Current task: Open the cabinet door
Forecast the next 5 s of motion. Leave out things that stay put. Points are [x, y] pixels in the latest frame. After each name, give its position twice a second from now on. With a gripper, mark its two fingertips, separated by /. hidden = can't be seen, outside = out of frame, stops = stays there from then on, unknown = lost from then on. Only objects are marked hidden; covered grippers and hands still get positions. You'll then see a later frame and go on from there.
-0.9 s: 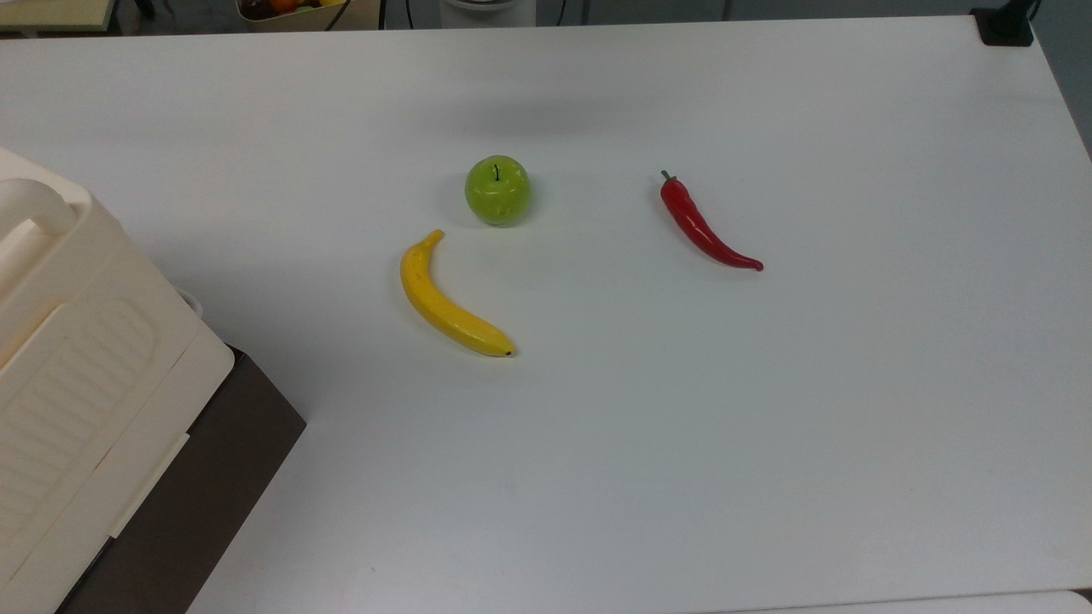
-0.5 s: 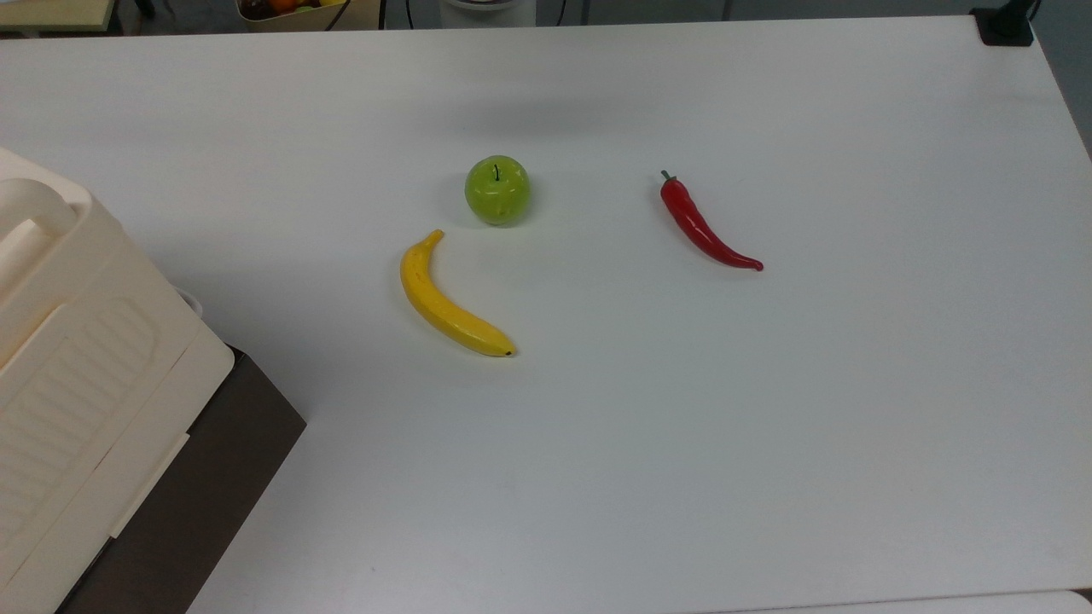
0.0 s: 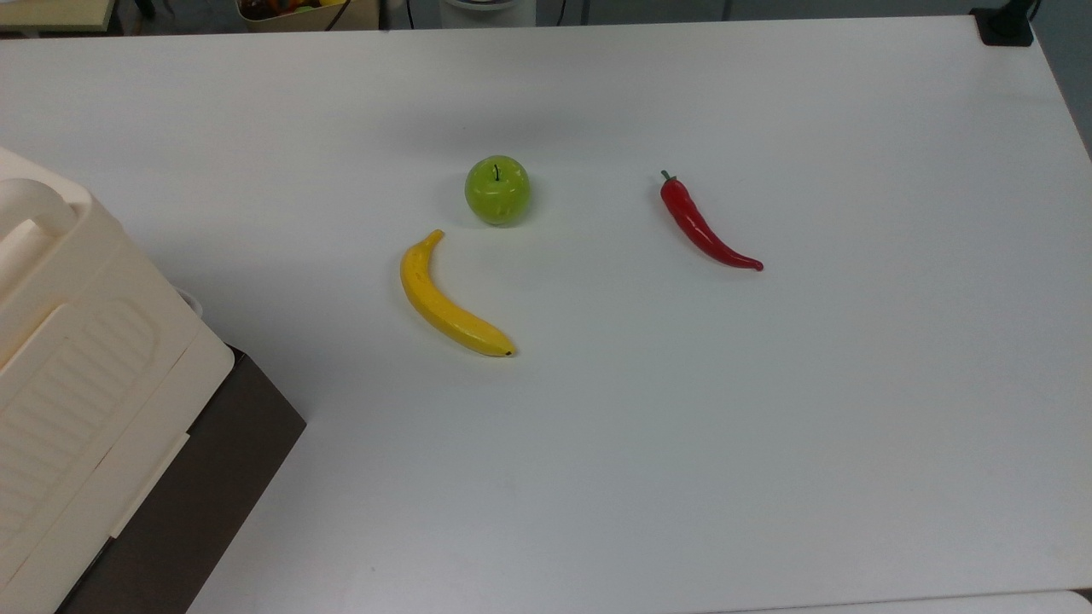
gripper: [300, 1]/[394, 20] [162, 76]/[245, 114] [85, 152]/[161, 199] [94, 208]/[172, 261] [121, 234]/[176, 274] [125, 248]/[151, 268] [138, 256]/[151, 265] [149, 245]/[161, 254] [167, 198]/[202, 224] [125, 120]/[210, 179] [67, 121]/[160, 175]

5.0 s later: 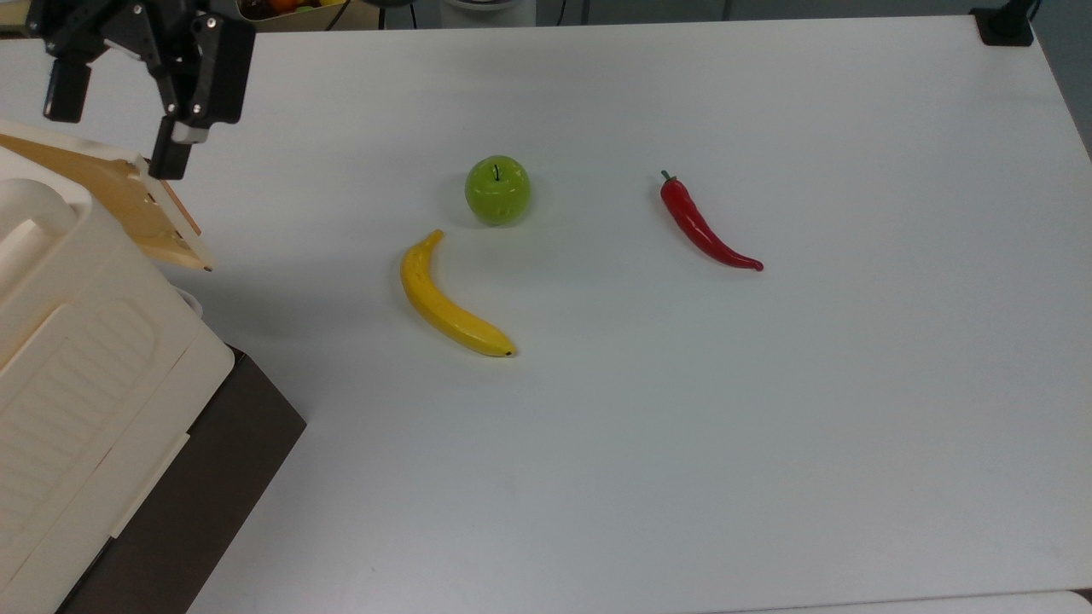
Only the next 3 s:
cream cabinet door: [61, 189] [65, 183] [71, 148] [65, 93] [10, 43] [18, 41] [32, 46]
gripper: [63, 123]/[155, 176] [63, 163]/[152, 217] [45, 137]/[125, 198] [40, 88]/[123, 151] [106, 71]/[201, 111] [261, 86]/[356, 107] [381, 51]/[477, 63]

